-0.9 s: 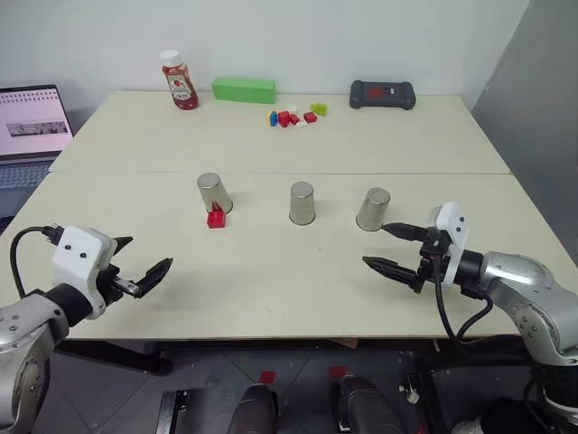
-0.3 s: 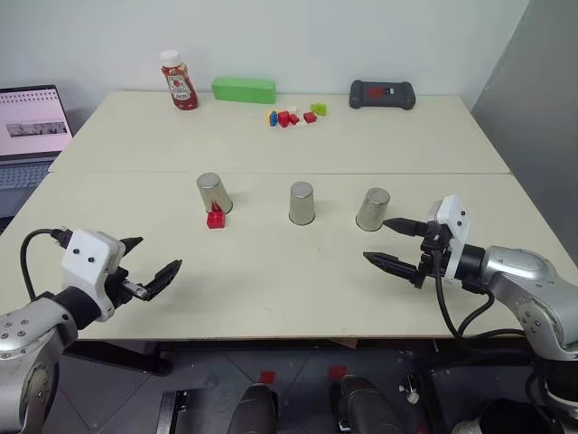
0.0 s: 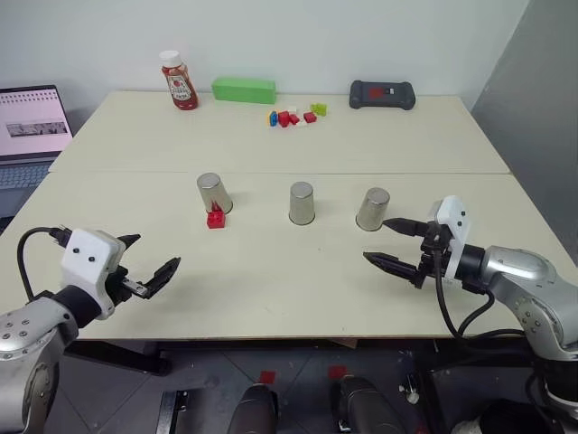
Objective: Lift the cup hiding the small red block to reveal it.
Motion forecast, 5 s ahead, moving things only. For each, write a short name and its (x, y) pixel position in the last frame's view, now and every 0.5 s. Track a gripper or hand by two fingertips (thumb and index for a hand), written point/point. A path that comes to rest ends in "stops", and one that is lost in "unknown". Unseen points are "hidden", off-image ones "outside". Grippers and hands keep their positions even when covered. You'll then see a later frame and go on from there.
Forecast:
steel cup: (214, 193) (214, 193) (214, 193) (213, 201) (212, 208) (252, 202) (290, 204) stops
steel cup: (302, 203) (302, 203) (302, 203) (302, 203) (302, 203) (254, 202) (207, 201) (205, 201) stops
left gripper: (141, 235)/(181, 258) (146, 240)/(184, 262) (154, 244)/(191, 268) (155, 241)/(191, 265) (156, 238)/(192, 262) (158, 236)/(194, 260) (161, 235)/(196, 259) (180, 229)/(211, 257) (198, 235)/(224, 265) (201, 240)/(225, 270) (201, 241)/(225, 271)
right gripper: (382, 222)/(363, 253) (382, 226)/(363, 258) (381, 230)/(362, 262) (382, 229)/(363, 261) (382, 228)/(363, 260) (380, 227)/(361, 259) (377, 224)/(357, 256) (338, 206)/(317, 236) (309, 190)/(290, 211) (296, 186)/(280, 203) (284, 187)/(269, 202)
hand on the left: outside outside (506, 158)/(499, 147) (365, 186)/(348, 169) (225, 214)/(197, 190) (272, 198)/(242, 179) (359, 171)/(335, 164) outside outside outside outside
hand on the right: outside outside outside outside (320, 188)/(305, 173) (242, 197)/(219, 184) (306, 144)/(286, 121) outside outside outside outside

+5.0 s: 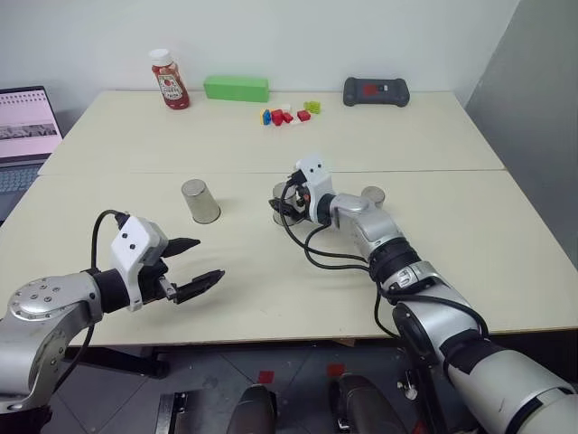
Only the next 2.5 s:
steel cup: (285, 203) (284, 179) (319, 193) (317, 201) stops
left gripper: (201, 241)/(225, 271) (200, 241)/(224, 271) (206, 241)/(229, 272) (206, 241)/(229, 272) (200, 238)/(224, 269) (186, 234)/(212, 266)
right gripper: (284, 187)/(269, 202) (284, 161)/(269, 174) (318, 174)/(304, 187) (321, 169)/(301, 188) (342, 143)/(314, 173) (368, 217)/(348, 252)

